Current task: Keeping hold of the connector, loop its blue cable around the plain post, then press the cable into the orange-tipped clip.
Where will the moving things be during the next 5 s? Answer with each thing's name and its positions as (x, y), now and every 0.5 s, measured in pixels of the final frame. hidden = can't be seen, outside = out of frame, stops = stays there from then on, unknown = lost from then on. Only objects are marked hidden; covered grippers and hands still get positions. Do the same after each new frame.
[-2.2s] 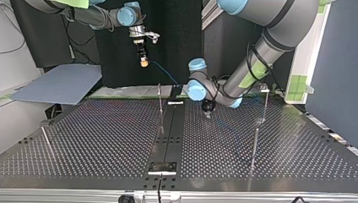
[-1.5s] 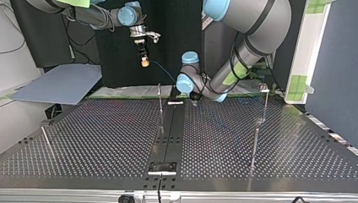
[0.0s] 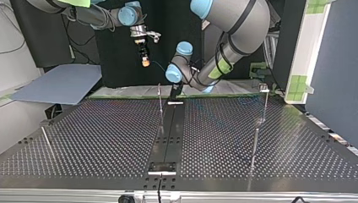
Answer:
robot's left gripper: (177, 85) (178, 85) (171, 87) (172, 89) (172, 90) (172, 91) (172, 95) (173, 100) (173, 104) stops
robot's right gripper: (147, 63) (146, 63) (145, 63) (142, 67) (140, 70) (136, 75) (133, 79) (131, 83) (129, 89) (128, 93) (128, 92)

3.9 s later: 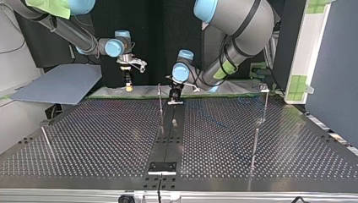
robot's left gripper: (173, 103) (173, 105) (174, 104) (177, 99) (170, 95) (169, 79) (169, 74) (169, 75) (172, 75) (174, 73) (178, 73)
robot's right gripper: (129, 88) (128, 92) (127, 93) (128, 92) (128, 92) (128, 91) (128, 91) (129, 92) (132, 85) (141, 73) (143, 65)

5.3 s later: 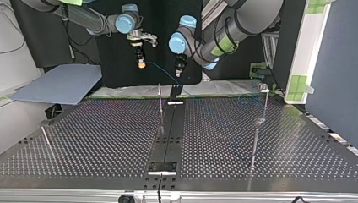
robot's left gripper: (179, 73) (180, 74) (181, 78) (182, 81) (182, 84) (183, 87) (182, 87) (182, 85) (177, 82) (174, 82) (172, 83)
robot's right gripper: (142, 64) (144, 65) (145, 65) (146, 65) (147, 65) (147, 64) (147, 64) (147, 64) (143, 67) (138, 72) (136, 77)

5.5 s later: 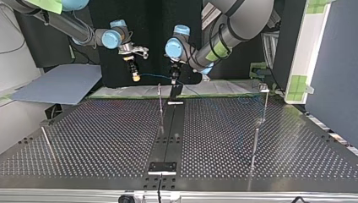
blue cable with connector: (222, 118) (222, 118) (221, 117) (219, 116) (218, 115) (216, 114) (217, 116) (217, 116) (217, 116) (217, 114) (222, 108)
robot's left gripper: (173, 83) (174, 84) (175, 84) (173, 87) (174, 89) (175, 95) (179, 103) (182, 105) (182, 106) (181, 101) (172, 93)
robot's right gripper: (137, 77) (135, 78) (131, 84) (126, 86) (123, 88) (121, 90) (116, 99) (115, 101) (115, 102) (116, 100) (117, 99)

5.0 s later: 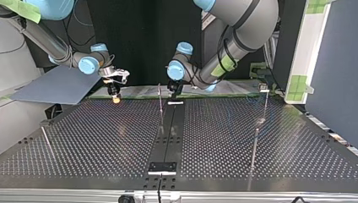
robot's left gripper: (172, 93) (170, 83) (165, 78) (162, 80) (161, 82) (162, 79) (165, 79) (162, 72) (168, 65) (177, 56) (182, 51)

